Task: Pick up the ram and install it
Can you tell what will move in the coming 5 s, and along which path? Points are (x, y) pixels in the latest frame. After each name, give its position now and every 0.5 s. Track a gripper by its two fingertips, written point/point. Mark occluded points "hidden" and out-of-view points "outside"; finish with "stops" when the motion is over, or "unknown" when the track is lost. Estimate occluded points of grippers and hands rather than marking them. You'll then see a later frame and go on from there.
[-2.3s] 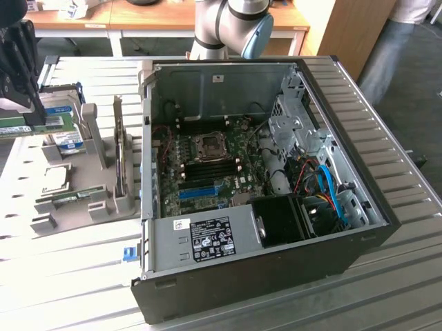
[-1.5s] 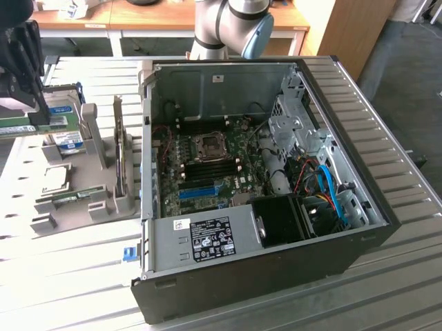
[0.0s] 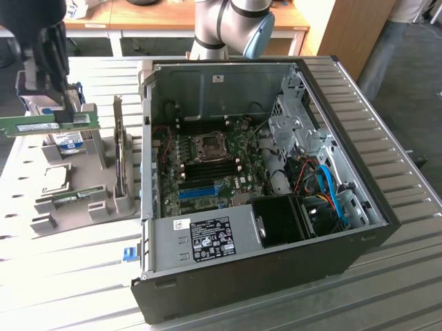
green RAM stick: (50, 124) (59, 123) (71, 121) (85, 120) (101, 119) (114, 118) (127, 117) (141, 116) (155, 115) (169, 114) (183, 113)
black robot gripper: (64, 122)/(66, 119) (73, 122)/(75, 118) (85, 120)/(87, 117) (100, 119)/(101, 116) (115, 118)/(116, 115) (128, 117)/(129, 114) (140, 116)/(141, 113) (155, 116)/(155, 112) (169, 115)/(169, 111) (183, 114)/(183, 110) (197, 113)/(197, 109)

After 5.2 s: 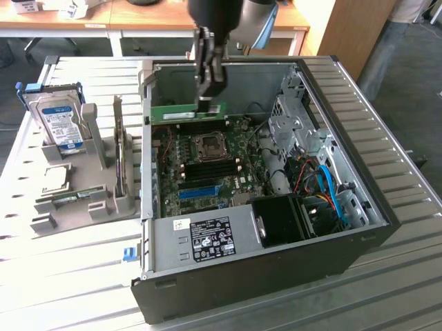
green RAM stick: (189, 113) (198, 112) (208, 111) (218, 111) (222, 110) (222, 109) (222, 109) (222, 109) (222, 111) (221, 114) (221, 117)
black robot gripper: (203, 112)/(203, 109) (213, 112)/(213, 108) (223, 111)/(222, 107) (232, 110)/(232, 107) (236, 109)/(235, 106) (236, 108)/(235, 105) (236, 108)/(235, 105) (236, 108)/(235, 105) (236, 109)/(235, 106) (236, 113)/(235, 110) (235, 116)/(234, 113)

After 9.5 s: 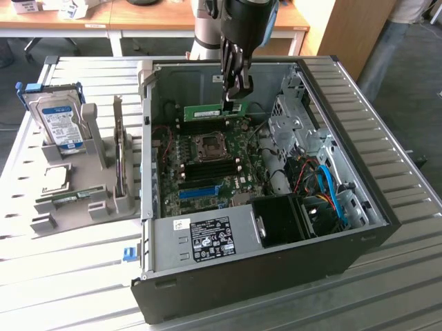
green RAM stick: (215, 112) (215, 112) (215, 112) (215, 115) (214, 119) (214, 124) (214, 127) (213, 131) (213, 135) (213, 139) (213, 142)
black robot gripper: (228, 111)/(227, 108) (228, 111)/(227, 108) (228, 111)/(227, 108) (227, 114)/(227, 111) (227, 119)/(226, 116) (226, 123)/(226, 120) (226, 127)/(225, 124) (226, 130)/(225, 128) (225, 134)/(225, 132) (225, 138)/(224, 135) (224, 141)/(224, 139)

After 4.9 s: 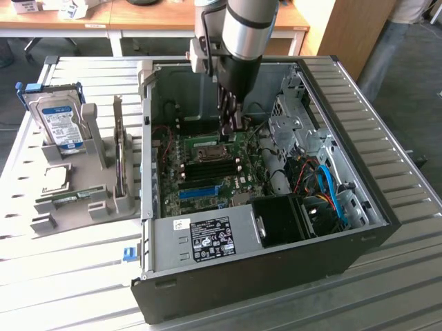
green RAM stick: (213, 141) (213, 145) (213, 147) (213, 148) (213, 151) (213, 151) (213, 151) (213, 152) stops
black robot gripper: (224, 141)/(224, 138) (224, 145)/(223, 142) (224, 146)/(223, 143) (224, 147)/(223, 145) (223, 150)/(222, 148) (223, 150)/(222, 148) (223, 151)/(222, 148) (223, 152)/(223, 149) stops

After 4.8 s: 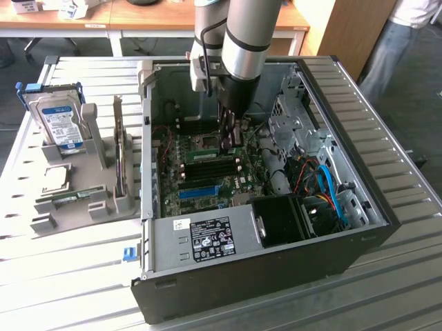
green RAM stick: (213, 154) (212, 157) (211, 159) (211, 161) stops
black robot gripper: (224, 154)/(223, 151) (223, 156)/(223, 153) (223, 159)/(222, 156) (222, 161)/(222, 158) stops

